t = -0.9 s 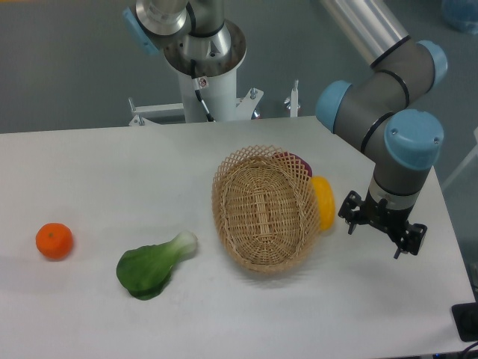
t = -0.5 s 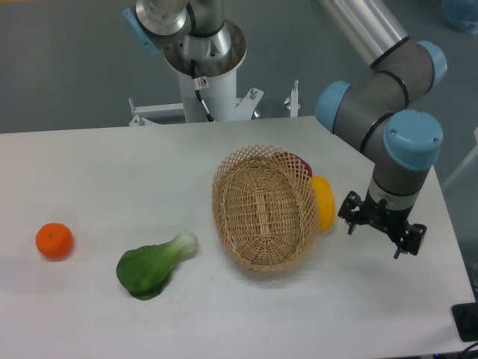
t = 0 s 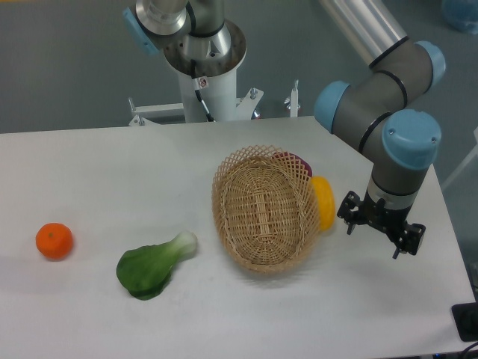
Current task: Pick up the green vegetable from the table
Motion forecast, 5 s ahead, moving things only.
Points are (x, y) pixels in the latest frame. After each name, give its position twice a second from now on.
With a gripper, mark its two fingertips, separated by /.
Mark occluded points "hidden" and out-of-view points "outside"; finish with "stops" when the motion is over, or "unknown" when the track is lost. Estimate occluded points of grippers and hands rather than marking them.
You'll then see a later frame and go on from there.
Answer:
green bok choy: (153, 266) (153, 266) (153, 266) (153, 266) (153, 266) (153, 266) (153, 266) (153, 266) (153, 266) (155, 270) (172, 279)
gripper: (394, 255)/(352, 232) (371, 256)/(329, 234) (305, 271)/(265, 249) (239, 288)/(206, 260) (195, 276)/(167, 246) (186, 266)/(160, 236) (182, 263)/(157, 233) (191, 259)/(166, 230) (194, 264)/(169, 237) (184, 258)/(174, 248) (181, 263)/(174, 256)

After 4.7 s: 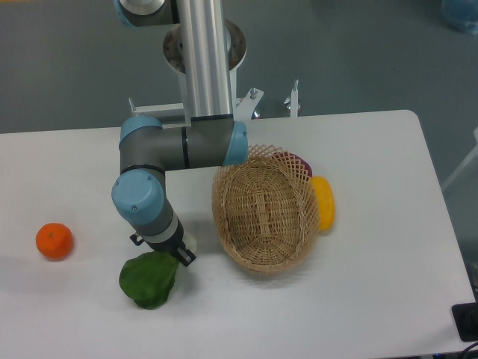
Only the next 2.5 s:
green bok choy: (155, 271) (181, 283) (207, 295) (244, 302) (293, 296) (325, 286)
gripper: (182, 257)/(175, 249) (190, 268)/(181, 261) (223, 278)/(212, 271) (269, 285)/(257, 279) (317, 275)/(304, 267) (358, 268)/(344, 259)

